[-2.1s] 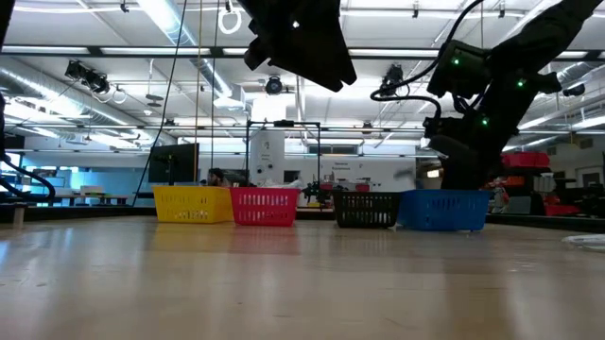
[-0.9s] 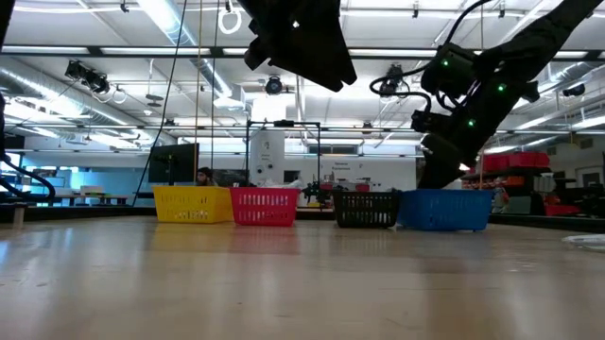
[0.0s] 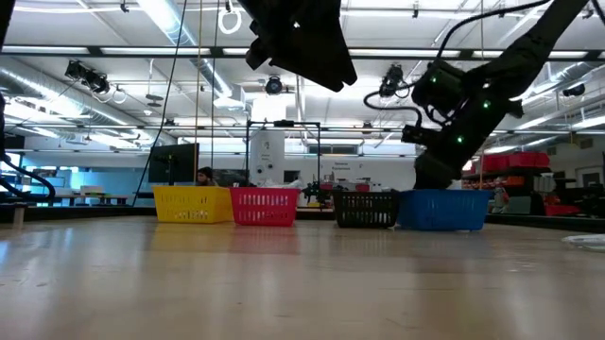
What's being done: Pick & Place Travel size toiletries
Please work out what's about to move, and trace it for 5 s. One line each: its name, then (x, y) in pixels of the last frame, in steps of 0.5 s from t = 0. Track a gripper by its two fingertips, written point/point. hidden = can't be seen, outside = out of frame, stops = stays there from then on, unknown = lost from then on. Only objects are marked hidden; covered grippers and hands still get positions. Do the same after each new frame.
dark razor: hidden (397, 187) (411, 181) (422, 177) hidden hidden hidden hidden hidden hidden hidden
flat clear blister pack: (590, 242) (590, 242) (590, 242) (590, 242) (590, 242) (590, 242) (590, 242) (590, 242) (593, 240) (562, 220) (507, 189)
robot's left gripper: (341, 89)/(353, 82) (341, 89)/(353, 83) (341, 89)/(353, 83) (341, 90)/(353, 84) (341, 90)/(353, 84) (340, 93)/(349, 89) (340, 96)/(347, 92) (340, 96)/(347, 92) (340, 96)/(347, 91) (322, 106)/(328, 100) (359, 82)/(365, 73)
robot's right gripper: (407, 206)/(411, 203) (403, 211)/(404, 210) (404, 200)/(405, 200) (429, 200)/(431, 201) (421, 196)/(427, 197) (441, 179)/(442, 185) (580, 178)/(568, 190) outside outside outside (531, 206)/(525, 206)

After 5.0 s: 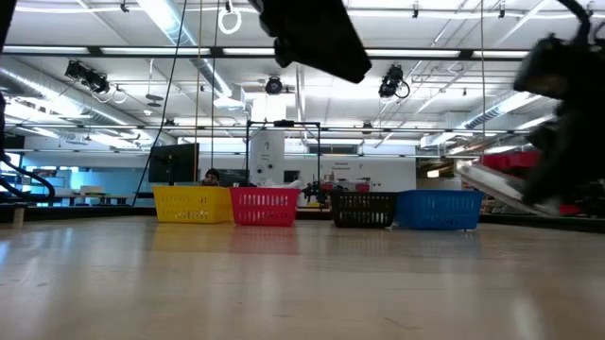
flat clear blister pack: (507, 189) (416, 150) (390, 137) (386, 136) (357, 151) (270, 140) (215, 154) hidden hidden hidden hidden
robot's left gripper: (359, 82)/(365, 73) (366, 107)/(372, 97) (369, 119)/(376, 110) (375, 113)/(377, 111) (359, 129)/(361, 128) (260, 121)/(262, 122) (210, 143)/(212, 145) (205, 177)/(210, 183) (213, 162)/(220, 170) (304, 124)/(310, 122) (312, 114)/(317, 110)
robot's right gripper: (531, 206)/(525, 206) (421, 163)/(419, 163) (403, 151)/(401, 152) (386, 145)/(385, 146) (394, 161)/(394, 163) (422, 200)/(426, 197) (421, 198)/(424, 196) (421, 198)/(424, 196) (424, 201)/(426, 200) (432, 208)/(432, 209) (546, 71)/(516, 114)

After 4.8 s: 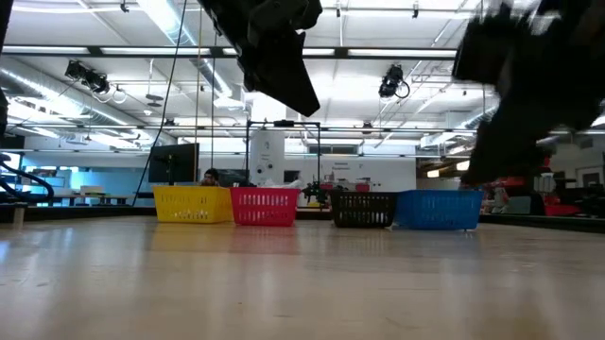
white printed packet: hidden hidden hidden hidden hidden (575, 254) (569, 249) (568, 249) (566, 248) (524, 227) (463, 207)
robot's left gripper: (312, 114)/(317, 110) (312, 114)/(317, 109) (313, 113)/(317, 109) (312, 114)/(315, 111) (312, 114)/(315, 111) (312, 114)/(315, 111) (312, 114)/(316, 111) (312, 114)/(316, 111) (312, 114)/(316, 111) (313, 113)/(316, 110) (272, 84)/(280, 82)
robot's right gripper: (473, 175)/(464, 195) outside outside outside outside outside/(582, 249) outside outside outside outside (419, 167)/(423, 161)

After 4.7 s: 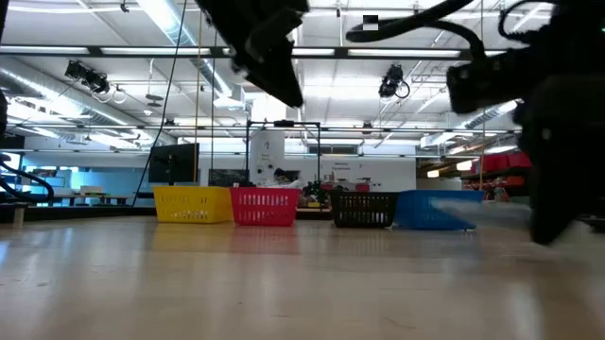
black plastic basket: (363, 210) (354, 209) (344, 209) (338, 209) stops
white printed packet: (495, 214) (442, 201) (388, 188) (352, 186) (348, 195) stops
robot's left gripper: (299, 108)/(305, 108) (272, 81)/(280, 78) (271, 79)/(280, 75) (271, 79)/(279, 76) (272, 80)/(278, 77) (272, 82)/(278, 81) (272, 83)/(278, 82) (272, 83)/(278, 82) (272, 82)/(278, 82) (272, 82)/(278, 82) (278, 86)/(284, 82)
robot's right gripper: (549, 248)/(547, 243) (391, 168)/(396, 161) (375, 198)/(380, 194) (347, 170)/(353, 166) (342, 164)/(348, 164) (469, 117)/(475, 121) outside outside outside outside outside

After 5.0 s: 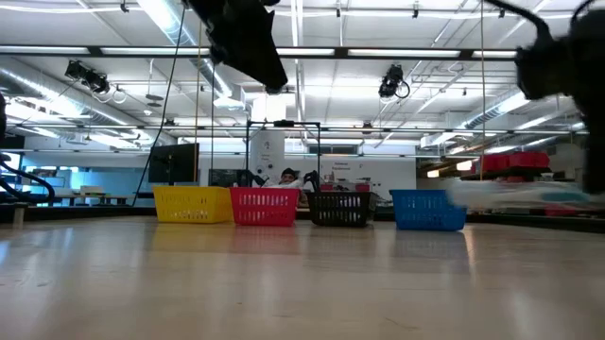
teal toothbrush in clear wrapper: (526, 196) (513, 211) (499, 226) (475, 225) (434, 201) (393, 177) (369, 174) (358, 185) (347, 196) (308, 175) (269, 154)
robot's left gripper: (278, 86)/(284, 82) (288, 106)/(293, 95) (287, 108)/(294, 96) (287, 108)/(294, 97) (299, 108)/(301, 99) (322, 144)/(321, 139) (329, 145)/(328, 140) (329, 145)/(329, 143) (315, 162)/(316, 161) (282, 134)/(285, 134) (264, 132)/(269, 134)
robot's right gripper: outside (495, 178)/(495, 180) (485, 198)/(477, 201) (483, 257)/(471, 253) (457, 247)/(455, 246) (386, 196)/(386, 197) (343, 150)/(342, 152) (340, 148)/(339, 151) (373, 198)/(374, 199) (412, 230)/(412, 228) (408, 227)/(408, 226)

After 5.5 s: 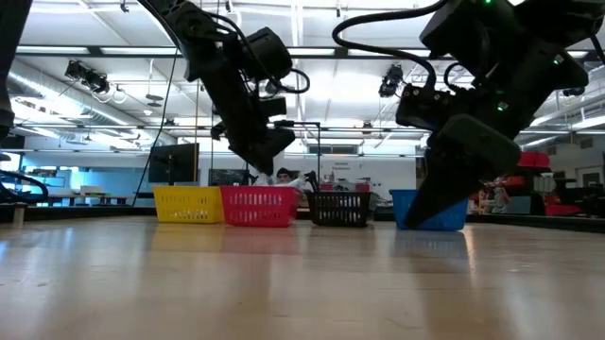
red plastic basket: (258, 206) (258, 206) (258, 206) (261, 206) (268, 206) stops
robot's left gripper: (264, 171)/(270, 174) (268, 170)/(269, 170) (256, 179)/(256, 179) (242, 196)/(242, 196) (253, 195)/(253, 195) (252, 94)/(252, 94) (216, 46)/(216, 46) (186, 67)/(186, 67) (177, 68)/(177, 67) stops
robot's right gripper: (407, 226)/(406, 225) (401, 224)/(401, 223) (401, 224)/(401, 223) (401, 224)/(401, 223) (401, 224)/(401, 223) (373, 112)/(369, 116) (441, 51)/(440, 51) (477, 68)/(477, 68) (500, 73)/(500, 73) (509, 85)/(509, 85) (525, 63)/(525, 63)

